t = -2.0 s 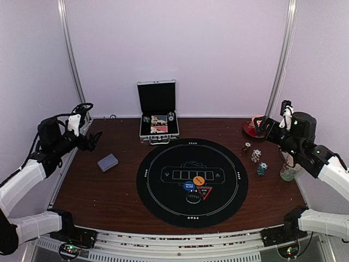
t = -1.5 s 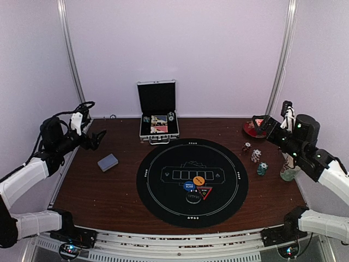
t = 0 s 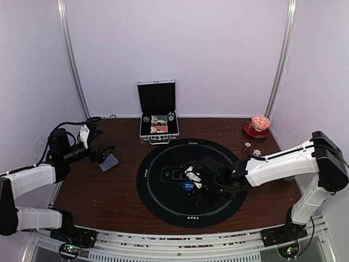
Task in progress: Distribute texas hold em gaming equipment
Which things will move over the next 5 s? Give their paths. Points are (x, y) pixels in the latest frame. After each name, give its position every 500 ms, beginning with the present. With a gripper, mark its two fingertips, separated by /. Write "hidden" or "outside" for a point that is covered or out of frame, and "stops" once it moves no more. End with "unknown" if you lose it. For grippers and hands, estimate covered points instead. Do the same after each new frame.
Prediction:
robot's right gripper: (187, 201)/(198, 190) (189, 207)/(199, 196) (189, 207)/(200, 196) (193, 213)/(205, 201) (184, 208)/(197, 197) (180, 200)/(194, 191) (181, 197)/(192, 191) (169, 182)/(181, 176) (167, 174)/(179, 168) (177, 172)/(189, 167) (186, 137)/(197, 136)

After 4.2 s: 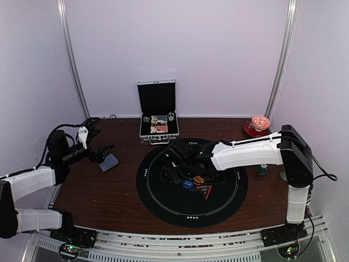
robot's right gripper: (169, 176)/(181, 169) (186, 158)/(198, 154) (187, 141)/(198, 140) (188, 144)/(198, 142) (188, 141)/(199, 141) (185, 141)/(200, 140) (193, 138)/(212, 135) (194, 179)/(213, 169) (189, 182)/(205, 173) (196, 179)/(211, 171) (194, 180)/(210, 173)

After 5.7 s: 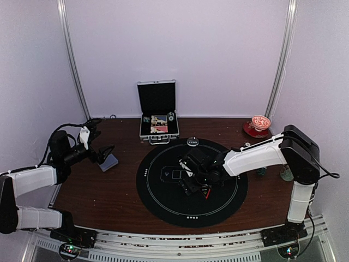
robot's right gripper: (181, 188)/(195, 178) (181, 187)/(191, 180) (181, 187)/(191, 181) (183, 186)/(191, 181) (189, 177)/(198, 172) (221, 168)/(231, 167) (233, 170)/(243, 170) (234, 172)/(244, 172) (234, 172)/(246, 172) (228, 168)/(244, 167) (197, 171)/(214, 168)

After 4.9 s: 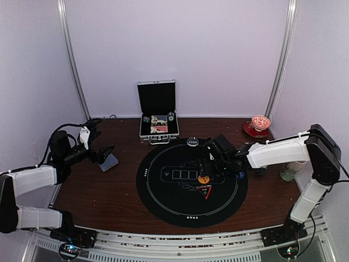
orange big blind button: (203, 179) hidden hidden hidden hidden hidden hidden hidden hidden (143, 171) (143, 171)
robot's left gripper: (101, 133)/(114, 146) (101, 133)/(114, 146) (101, 133)/(114, 146) (101, 133)/(114, 146) (101, 133)/(114, 146) (100, 133)/(114, 146) (94, 129)/(109, 139) (90, 127)/(106, 136) stops
robot's right gripper: (198, 168)/(216, 165) (196, 178)/(211, 174) (195, 180)/(207, 176) (194, 181)/(207, 177) (197, 181)/(206, 178) (186, 177)/(196, 174) (153, 168)/(162, 164) (141, 173)/(150, 170) (138, 173)/(147, 169) (143, 177)/(158, 169) (179, 184)/(198, 173)

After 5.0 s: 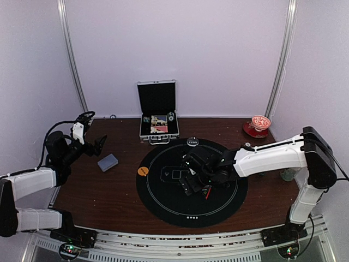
red and black all-in triangle: (204, 191) hidden hidden (193, 198) stops
robot's left gripper: (89, 126)/(106, 136) (89, 126)/(106, 136) (89, 126)/(106, 136) (89, 126)/(106, 136) (91, 124)/(107, 134) (101, 135)/(112, 149) (103, 138)/(114, 151) stops
robot's right gripper: (182, 186)/(201, 174) (194, 186)/(212, 177) (196, 191)/(211, 184) (189, 207)/(201, 196) (180, 196)/(198, 181) (199, 170)/(219, 162) (234, 147)/(254, 149) (249, 142)/(267, 147) (250, 147)/(266, 152) (251, 148)/(264, 152) (252, 150)/(263, 153)

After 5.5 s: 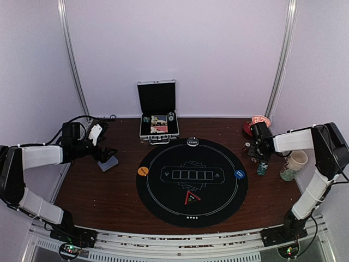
robot's right gripper: (252, 151)/(262, 154) (252, 151)/(260, 154) (253, 151)/(260, 153) (254, 146)/(261, 149) (244, 147)/(252, 149) (242, 157)/(250, 158) (237, 165)/(244, 166) (239, 181)/(246, 181) (238, 183)/(246, 184) (236, 182)/(246, 182) (234, 177)/(249, 178)

